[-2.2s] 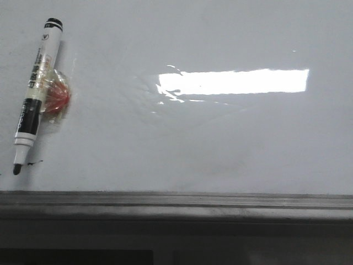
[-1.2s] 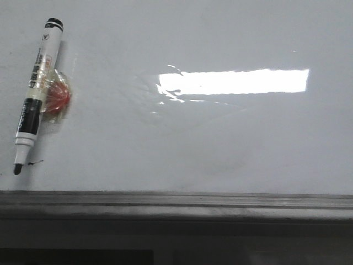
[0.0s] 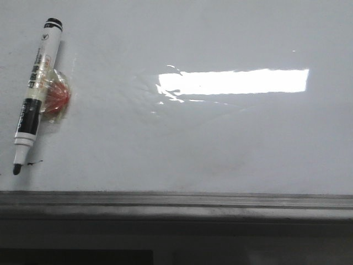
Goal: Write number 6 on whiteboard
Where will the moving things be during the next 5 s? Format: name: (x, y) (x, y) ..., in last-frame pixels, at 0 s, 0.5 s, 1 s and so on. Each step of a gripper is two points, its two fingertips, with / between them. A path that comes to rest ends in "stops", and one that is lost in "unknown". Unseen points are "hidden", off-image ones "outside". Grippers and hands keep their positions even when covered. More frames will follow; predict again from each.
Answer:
black marker with taped red magnet: (40, 95) (40, 95) (40, 95) (40, 95) (40, 95) (40, 95) (40, 95) (40, 95) (52, 85) (73, 68) (93, 51)
left gripper: outside outside outside outside outside outside outside (32, 106)/(0, 130) (43, 105)/(15, 121) (62, 103)/(40, 106) (81, 100)/(65, 91)

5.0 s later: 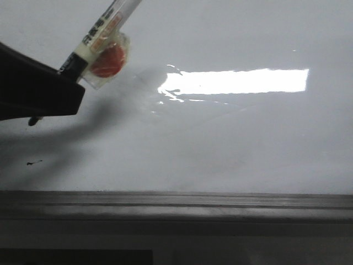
black marker with taped red magnet: (93, 51) (121, 43) (148, 41) (163, 57) (181, 57) (194, 8) (167, 43) (164, 62) (152, 44) (147, 52) (141, 62)
left gripper: (81, 100)/(65, 91) (105, 103)/(88, 88) (127, 105)/(106, 84) (138, 108)/(108, 79) (147, 109)/(109, 75) outside outside outside (128, 100)/(95, 65) (136, 99)/(118, 81) (133, 101)/(120, 91)
right gripper: outside outside (218, 26)/(233, 2) (193, 31)/(184, 13) (174, 36)/(146, 21) outside (178, 20)/(149, 15) (175, 36)/(142, 33) (147, 13)/(122, 7) (141, 14)/(113, 10) (158, 17)/(86, 2)

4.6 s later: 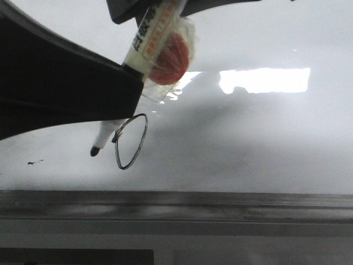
black marker with taped red magnet: (146, 55) (140, 63) (68, 90) (53, 96) stops
left gripper: (138, 98)/(124, 86) (131, 102)/(119, 93) (68, 112)/(53, 112) (61, 103)/(31, 118) (66, 92)/(23, 119) outside outside outside outside outside outside
right gripper: (141, 15)/(113, 12) (163, 18)/(80, 0) (161, 10)/(119, 0) (159, 4)/(130, 0) (157, 0)/(132, 0) outside outside outside outside outside outside

